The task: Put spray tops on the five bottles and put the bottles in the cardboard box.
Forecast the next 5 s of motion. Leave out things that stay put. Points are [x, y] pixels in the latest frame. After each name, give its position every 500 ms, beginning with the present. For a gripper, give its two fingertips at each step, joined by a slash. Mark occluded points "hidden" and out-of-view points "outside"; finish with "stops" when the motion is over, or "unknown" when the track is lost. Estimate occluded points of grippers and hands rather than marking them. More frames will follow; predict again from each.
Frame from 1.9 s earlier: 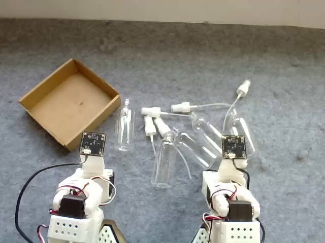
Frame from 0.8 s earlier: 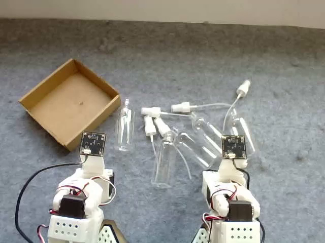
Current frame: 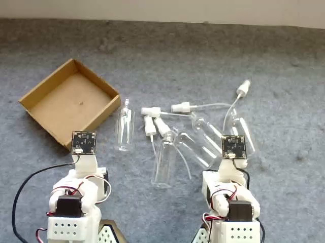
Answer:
clear plastic bottle: [125, 127] [125, 127] [125, 127] [125, 127] [125, 127] [125, 127] [124, 127] [124, 127] [130, 131] [135, 115] [127, 131]
left gripper: [91, 174]/[95, 174] [88, 172]/[92, 175] [81, 162]/[85, 165] [96, 140]/[106, 144] [109, 126]/[140, 134] [111, 125]/[144, 130] [113, 125]/[145, 129] [114, 126]/[139, 130] [121, 131]/[145, 136] [123, 113]/[150, 118] [112, 127]/[144, 135]

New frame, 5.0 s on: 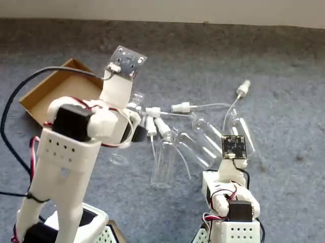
clear plastic bottle: [127, 131] [104, 134] [109, 124] [117, 118] [125, 119] [134, 125] [140, 129] stops
left gripper: [112, 127]/[144, 135] [89, 132]/[124, 140] [94, 120]/[129, 125] [101, 113]/[138, 116] [113, 112]/[147, 115] [125, 115]/[156, 121] [131, 118]/[161, 127] stops
right gripper: [223, 175]/[228, 175] [223, 175]/[228, 175] [225, 175]/[229, 175] [239, 174]/[243, 174] [248, 168]/[253, 168] [263, 146]/[268, 147] [262, 114]/[274, 116] [240, 92]/[263, 94] [236, 84]/[257, 91] [235, 87]/[254, 93] [234, 89]/[251, 95]

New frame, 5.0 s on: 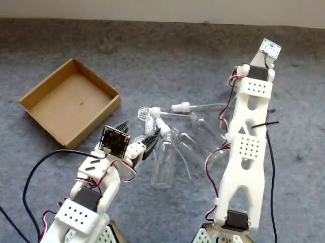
clear plastic bottle: [140, 130] [140, 130] [140, 131] [140, 131] [145, 136] [149, 136] [149, 136] [155, 141] [183, 166] [194, 184] [189, 174]
white spray top with tube: hidden hidden hidden [233, 63] [237, 35] [274, 21] [280, 68] [278, 105] [253, 108] [246, 114] [243, 116]
left gripper: [131, 119]/[160, 128] [131, 119]/[160, 128] [131, 120]/[160, 130] [132, 121]/[160, 131] [137, 125]/[167, 135] [139, 126]/[169, 137] [139, 126]/[169, 137] [145, 130]/[174, 143] [174, 152]/[200, 175] [191, 168]/[213, 196] [183, 158]/[207, 183]
right gripper: [234, 89]/[251, 95] [242, 90]/[254, 94] [240, 76]/[251, 79] [233, 48]/[244, 49] [234, 24]/[249, 25] [261, 9]/[288, 9] [266, 58]/[295, 59] [265, 99]/[294, 100] [243, 101]/[265, 102] [238, 106]/[258, 108] [238, 108]/[257, 112]

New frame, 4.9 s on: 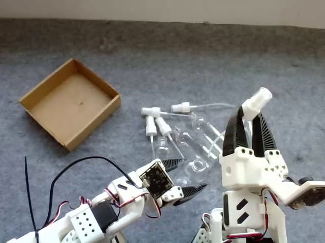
clear plastic bottle: [189, 175] [186, 170] [186, 170] [186, 170] [183, 164] [182, 163] [182, 163] [182, 162] [181, 162] [180, 162] [178, 160]
white spray top with tube: [246, 114] [234, 122] [235, 118] [226, 116] [219, 125] [197, 135] [191, 138] [190, 141] [190, 146] [190, 150] [187, 150]
left gripper: [183, 159]/[208, 184] [181, 155]/[205, 179] [181, 155]/[205, 179] [181, 155]/[205, 179] [175, 150]/[201, 173] [174, 149]/[200, 171] [173, 148]/[199, 171] [173, 148]/[199, 171] [173, 148]/[199, 170] [173, 148]/[198, 170] [171, 147]/[197, 168]
right gripper: [241, 106]/[259, 111] [227, 116]/[247, 118] [227, 111]/[248, 114] [220, 109]/[239, 112] [214, 119]/[231, 122] [190, 131]/[208, 130] [184, 134]/[201, 130] [183, 139]/[201, 133] [184, 142]/[208, 133] [188, 144]/[214, 134] [211, 138]/[218, 136]

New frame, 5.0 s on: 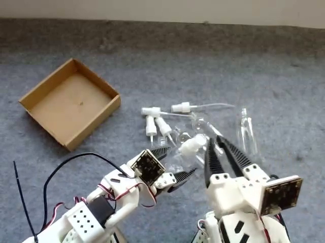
clear plastic bottle: [178, 160] [167, 147] [172, 136] [160, 116] [149, 99] [152, 104] [155, 108] [154, 107] [159, 109] [169, 115] [165, 111]
white spray top with tube: [187, 150] [174, 134] [177, 121] [160, 103] [146, 88] [149, 91] [153, 95] [152, 94] [156, 98] [163, 110] [155, 113]
left gripper: [171, 147]/[197, 168] [157, 135]/[185, 152] [158, 124]/[190, 141] [143, 103]/[181, 117] [131, 86]/[173, 97] [135, 90]/[175, 101] [139, 94]/[177, 106] [138, 92]/[178, 105] [143, 95]/[182, 109] [155, 102]/[188, 118] [149, 101]/[184, 115]
right gripper: [211, 138]/[218, 136] [223, 135]/[227, 135] [220, 138]/[223, 137] [197, 138]/[200, 137] [173, 138]/[176, 137] [155, 144]/[159, 142] [149, 146]/[152, 142] [160, 137]/[164, 134] [153, 144]/[157, 140] [160, 138]/[165, 135] [168, 138]/[171, 136]

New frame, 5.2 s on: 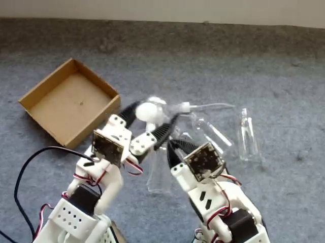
clear plastic bottle: [161, 109] [109, 80] [79, 60] [71, 63] [67, 62] [63, 65] [63, 70] [63, 70] [63, 70] stops
white spray top with tube: [151, 111] [99, 85] [70, 53] [67, 51] [63, 47] [58, 50] [59, 54] [59, 54] [60, 55] stops
left gripper: [143, 100]/[180, 113] [86, 78]/[128, 78] [58, 58]/[99, 54] [57, 63]/[90, 60] [53, 61]/[84, 58] [49, 63]/[78, 59] [50, 67]/[78, 64] [50, 67]/[78, 64] [51, 67]/[78, 64] [51, 69]/[79, 66] [52, 70]/[79, 67]
right gripper: [168, 141]/[172, 139] [176, 147]/[179, 146] [172, 150]/[176, 149] [186, 144]/[190, 143] stops

